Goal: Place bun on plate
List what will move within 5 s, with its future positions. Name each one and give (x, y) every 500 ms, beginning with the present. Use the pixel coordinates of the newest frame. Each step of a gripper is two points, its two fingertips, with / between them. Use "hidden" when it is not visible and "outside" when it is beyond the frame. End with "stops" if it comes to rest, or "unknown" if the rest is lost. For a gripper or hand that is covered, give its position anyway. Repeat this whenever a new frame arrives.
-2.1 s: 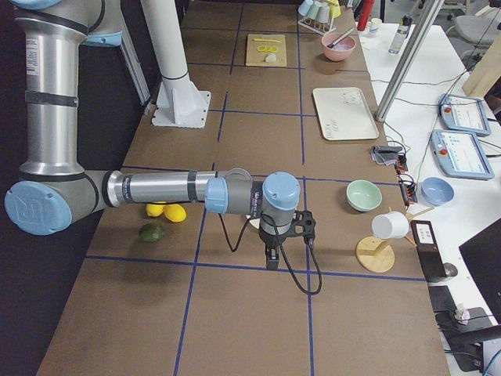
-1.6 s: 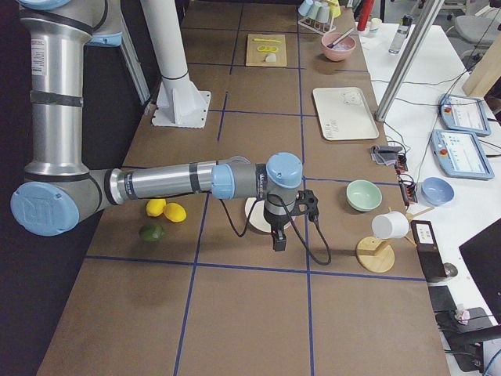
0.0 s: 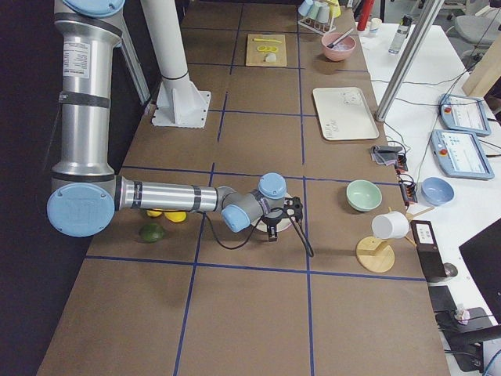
cream round plate: (268, 214) (269, 211) (274, 197) (287, 155) (286, 119) (278, 109) (274, 108) stops
robot's right gripper: (270, 223)/(272, 238) (271, 228)/(271, 231) (274, 218)/(274, 219) (286, 171)/(286, 171) (283, 129)/(283, 130) (274, 119)/(274, 120) (270, 120)/(270, 124) (284, 120)/(282, 132) (300, 141)/(303, 156) (296, 201)/(306, 222) (264, 239)/(271, 266)

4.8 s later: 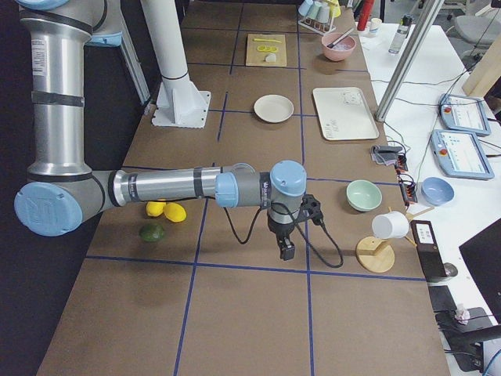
small white bun: (271, 58) (271, 58) (271, 58) (271, 58) (271, 58) (271, 58) (271, 58) (274, 60) (271, 86) (268, 107) (268, 110)
robot's left gripper: outside/(274, 2) outside/(283, 2) (281, 21)/(276, 26) (274, 38)/(273, 45) (273, 51)/(271, 59) (272, 56)/(270, 63) (271, 59)/(271, 62) (275, 62)/(274, 64) (271, 87)/(271, 90) (269, 110)/(269, 113) (268, 108)/(269, 116)
robot's right gripper: (274, 231)/(283, 256) (261, 240)/(267, 267) stops

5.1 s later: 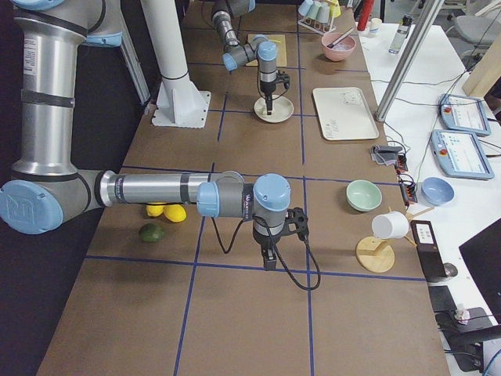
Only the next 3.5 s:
robot's left gripper: (268, 106)/(269, 116) (274, 85)/(274, 94) (280, 39)/(277, 47) (287, 2)/(283, 10) outside stops

